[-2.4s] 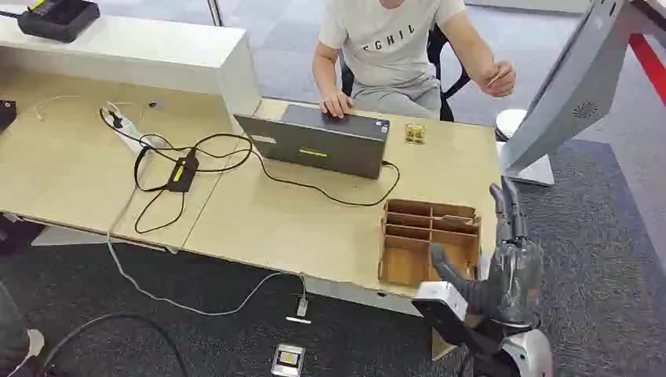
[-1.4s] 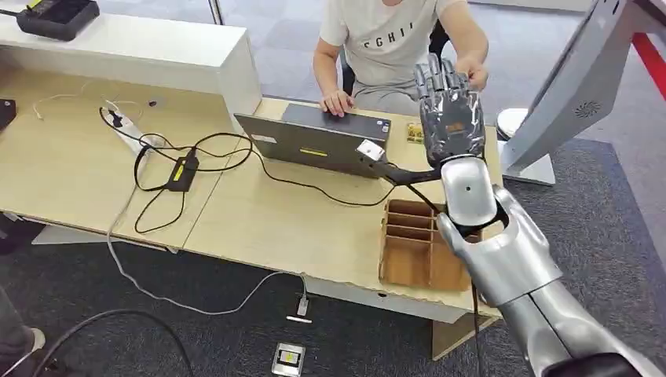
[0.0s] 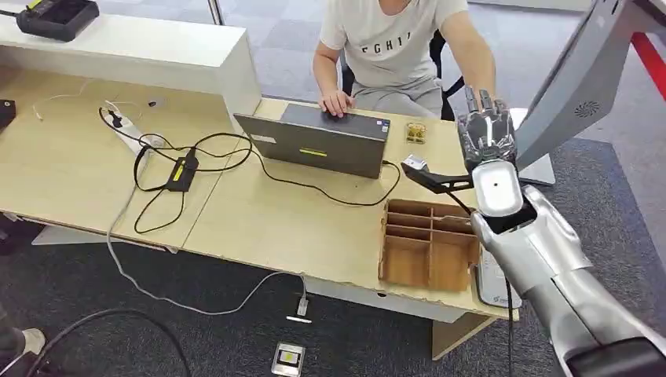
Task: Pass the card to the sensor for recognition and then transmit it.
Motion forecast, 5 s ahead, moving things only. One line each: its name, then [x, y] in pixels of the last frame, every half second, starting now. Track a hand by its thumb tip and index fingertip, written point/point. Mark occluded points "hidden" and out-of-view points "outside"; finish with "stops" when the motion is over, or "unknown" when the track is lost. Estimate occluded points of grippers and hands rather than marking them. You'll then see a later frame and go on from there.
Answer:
right robot hand: [469, 118]/[468, 92] [506, 163]/[508, 140] [543, 208]/[547, 188] [567, 247]/[574, 228] [542, 257]/[549, 241] [517, 267]/[524, 253] [503, 236]/[509, 221] [495, 177]/[500, 160] [488, 119]/[492, 99] [440, 104]/[439, 88] [426, 114]/[425, 99]
human hand on the right: [471, 114]/[478, 124] [465, 125]/[471, 136] [459, 137]/[464, 148] [454, 146]/[458, 158] [453, 146]/[458, 158] [453, 146]/[458, 158] [451, 140]/[454, 152] [447, 130]/[448, 141] [444, 120]/[442, 130] [415, 89]/[416, 100] [413, 92]/[418, 102]

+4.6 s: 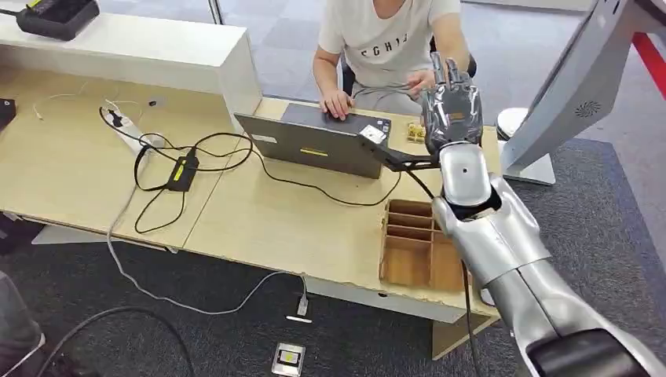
white card: hidden hidden hidden [480, 103] [457, 130] [451, 136] stops
left robot hand: [0, 274]/[0, 260] [0, 276]/[0, 262] [2, 268]/[0, 251] [6, 256]/[0, 234] [20, 246]/[0, 230] [25, 245]/[0, 227] stops
right robot hand: [428, 103]/[427, 89] [426, 117]/[425, 102] [437, 135]/[448, 94] [456, 172]/[477, 108] [462, 218]/[485, 148] [440, 240]/[447, 171] [441, 243]/[444, 179] [449, 243]/[452, 183] [458, 243]/[460, 188] [465, 242]/[468, 194] [469, 235]/[476, 209]
human hand on the right: [408, 82]/[410, 93] [414, 95]/[419, 104] [437, 102]/[442, 110] [467, 100]/[469, 109] [452, 130]/[457, 141] [445, 137]/[451, 147] stops

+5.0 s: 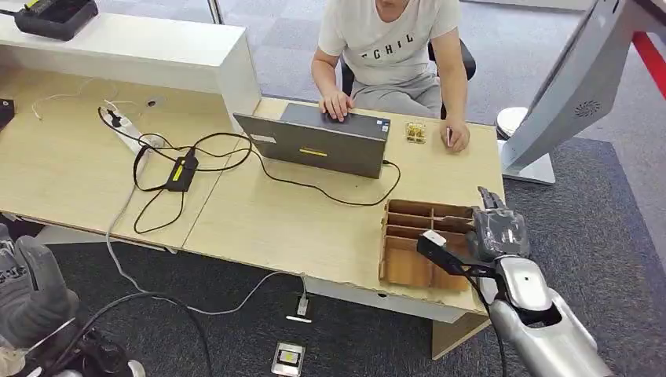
left robot hand: [24, 241]/[1, 226] [26, 241]/[2, 226] [29, 241]/[3, 227] [29, 241]/[4, 228] [29, 241]/[5, 228] [41, 236]/[18, 225] [61, 233]/[37, 220] [72, 232]/[47, 217] [75, 229]/[51, 215] [78, 226]/[55, 213] [76, 235]/[52, 222]
right robot hand: [469, 235]/[476, 209] [464, 231]/[465, 209] [457, 237]/[455, 200] [453, 232]/[451, 202] [448, 226]/[447, 204] [450, 229]/[445, 211] [459, 227]/[454, 207] [454, 218]/[453, 186] [436, 209]/[439, 160] [418, 199]/[425, 133] [431, 211]/[435, 162]

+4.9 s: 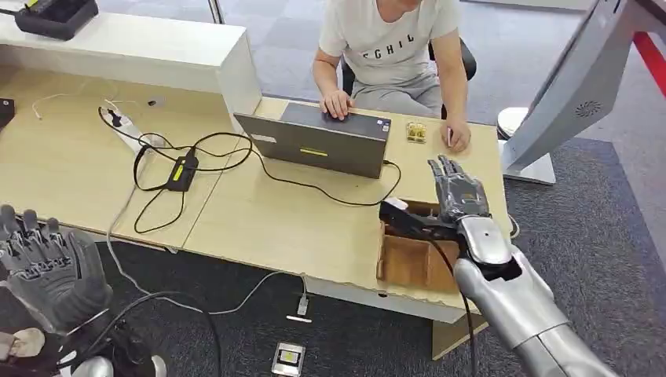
right robot hand: [427, 210]/[431, 161] [457, 215]/[462, 167] [469, 218]/[473, 176] [458, 219]/[460, 190] [457, 216]/[458, 177] [455, 207]/[470, 146] [460, 216]/[463, 175] [472, 223]/[473, 196] [483, 225]/[489, 192] [477, 229]/[483, 183] [461, 246]/[472, 182]

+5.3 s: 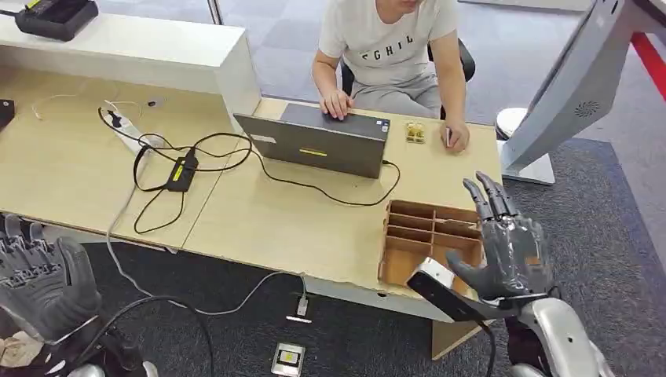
brown card: [458, 225] [458, 225] [458, 225] [458, 225] [457, 225] [457, 225] [457, 223] [457, 222] [458, 216] [447, 177] [436, 139]
right robot hand: [452, 255]/[466, 181] [442, 257]/[457, 191] [457, 247]/[470, 190] [461, 243]/[467, 206] [460, 243]/[466, 206] [458, 244]/[465, 200] [460, 230]/[463, 213] [458, 227]/[459, 211] [457, 220]/[461, 204] [451, 175]/[452, 161] [445, 131]/[442, 119]
human hand on the right: [444, 135]/[451, 147] [444, 135]/[451, 147] [444, 135]/[451, 147] [444, 135]/[451, 147] [444, 135]/[451, 147] [444, 135]/[451, 147] [444, 135]/[451, 147] [444, 135]/[451, 147] [443, 136]/[452, 146] [443, 130]/[451, 140] [443, 123]/[450, 133]

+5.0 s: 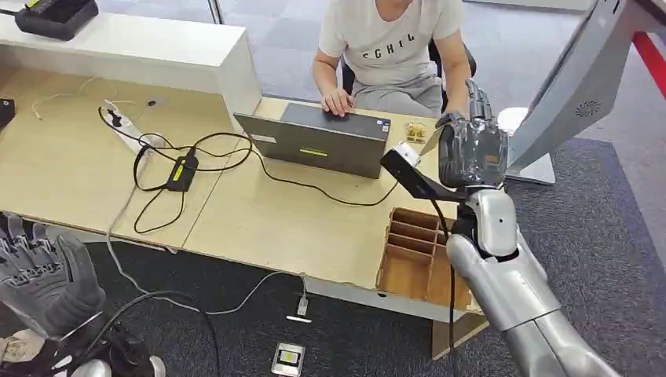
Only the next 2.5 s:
brown card: [436, 139] [411, 97] [402, 96] hidden hidden hidden
left robot hand: [65, 237]/[40, 226] [59, 250]/[31, 245] [46, 254]/[17, 252] [34, 261]/[10, 260] [22, 267]/[4, 268] [15, 271]/[0, 273]
right robot hand: [445, 131]/[442, 119] [421, 85]/[428, 66] [409, 85]/[410, 67] [405, 106]/[419, 66] [401, 127]/[428, 65] [399, 140]/[433, 65]
human hand on the right: [443, 123]/[450, 133] [439, 89]/[443, 102] [415, 85]/[418, 98] [432, 82]/[435, 94] [448, 78]/[451, 90] [458, 76]/[461, 87]

